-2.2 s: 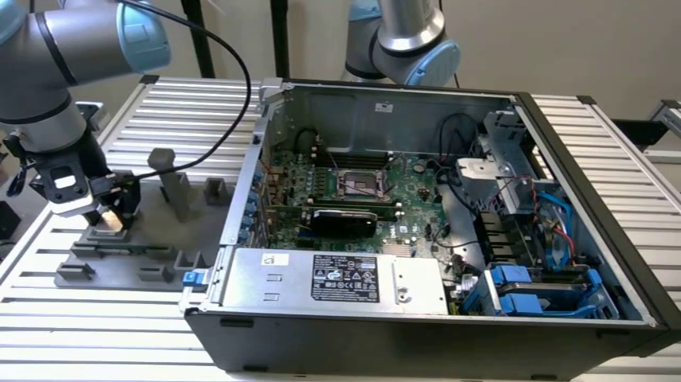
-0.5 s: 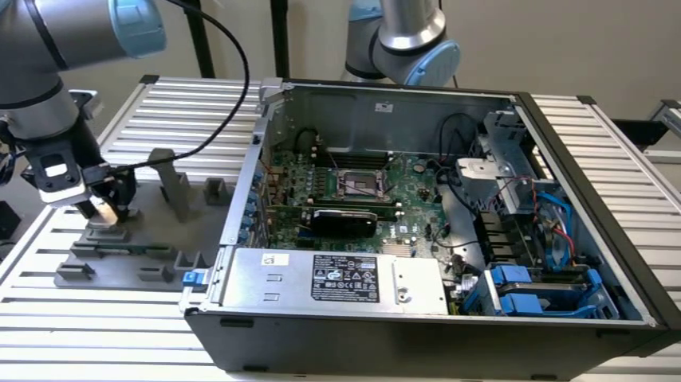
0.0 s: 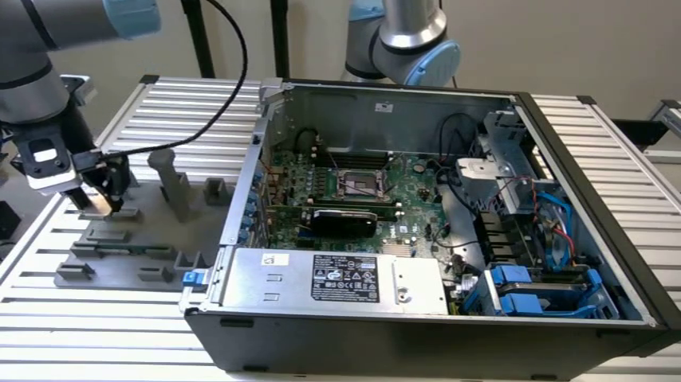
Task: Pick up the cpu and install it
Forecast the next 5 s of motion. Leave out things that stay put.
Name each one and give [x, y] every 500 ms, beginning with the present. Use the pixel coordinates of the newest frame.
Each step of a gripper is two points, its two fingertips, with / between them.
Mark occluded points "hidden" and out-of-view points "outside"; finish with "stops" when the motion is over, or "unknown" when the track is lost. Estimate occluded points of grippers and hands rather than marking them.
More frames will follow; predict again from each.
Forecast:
square silver CPU: [97, 208] [91, 198] [87, 188] [93, 175] [99, 163] [105, 151] [112, 138] [125, 130] [140, 122] [159, 119] [179, 118]
gripper: [118, 208]/[88, 206] [113, 198]/[82, 196] [110, 187]/[78, 186] [108, 176]/[75, 175] [115, 165]/[80, 163] [125, 152]/[90, 150] [137, 139]/[100, 137] [151, 128]/[113, 126] [168, 122]/[129, 120] [186, 120]/[148, 118] [206, 119]/[168, 117]

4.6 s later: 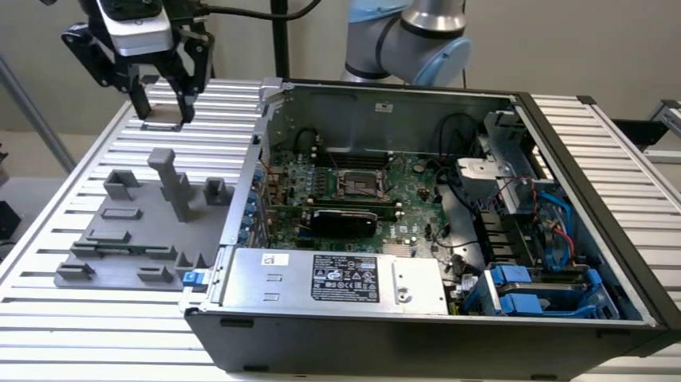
square silver CPU: [163, 119] [183, 118] [204, 117] [224, 117] [244, 117] [263, 116] [283, 116] [302, 117] [321, 119] [338, 120] [352, 121]
gripper: [190, 120]/[152, 117] [210, 119]/[172, 117] [229, 119]/[192, 117] [248, 119]/[211, 117] [267, 119]/[230, 117] [286, 119]/[249, 117] [305, 120]/[268, 118] [323, 121]/[287, 119] [341, 123]/[305, 121] [358, 125]/[323, 123] [371, 125]/[337, 123]

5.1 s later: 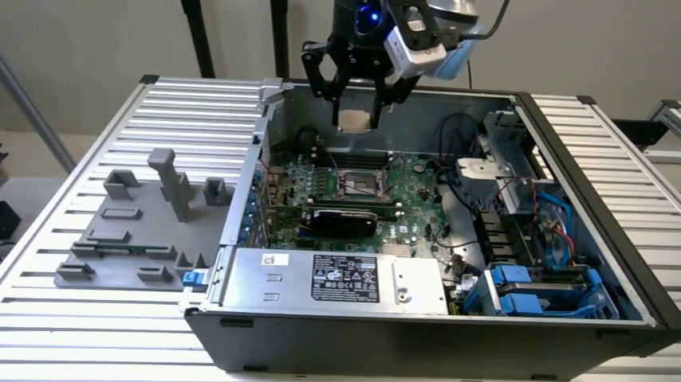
square silver CPU: [354, 121] [360, 120] [366, 119] [371, 118] [372, 119] [372, 120] stops
gripper: [372, 125]/[339, 123] [378, 124]/[346, 122] [383, 122]/[352, 120] [386, 121]/[357, 119] [387, 123]/[358, 121] [387, 123]/[358, 121] [387, 123]/[358, 121] [387, 123]/[358, 121] [387, 123]/[358, 121] [387, 126]/[358, 122] [387, 130]/[359, 125]

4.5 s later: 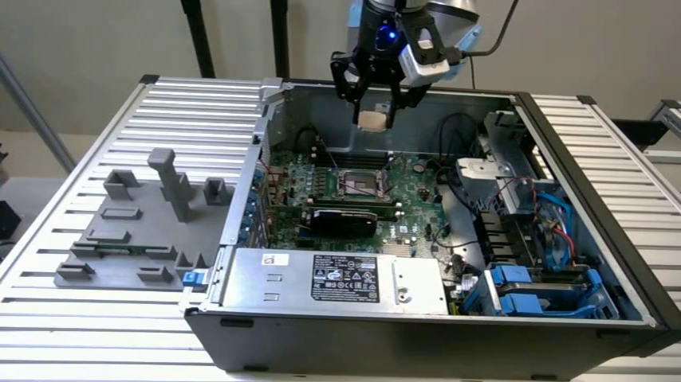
square silver CPU: [372, 122] [372, 125] [372, 129] [372, 132] [371, 135] [371, 139] [370, 143] [370, 147] [369, 150] [369, 153] [368, 156]
gripper: [387, 126]/[358, 122] [387, 130]/[359, 125] [387, 134]/[359, 127] [386, 138]/[359, 130] [386, 142]/[360, 133] [385, 146]/[361, 135] [385, 150]/[362, 138] [384, 154]/[363, 141] [383, 158]/[364, 144] [382, 162]/[364, 147] [381, 166]/[365, 150]

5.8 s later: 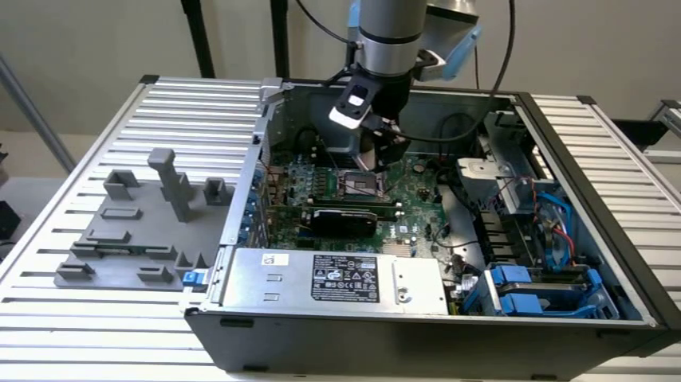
square silver CPU: [367, 160] [366, 163] [365, 164] [364, 166] [364, 168] [363, 171] [361, 175] stops
gripper: [379, 171]/[367, 154] [377, 173]/[367, 156] [375, 175]/[366, 157] [372, 177]/[366, 159] [370, 179]/[366, 160] [368, 181]/[366, 162] [365, 184]/[363, 166] stops

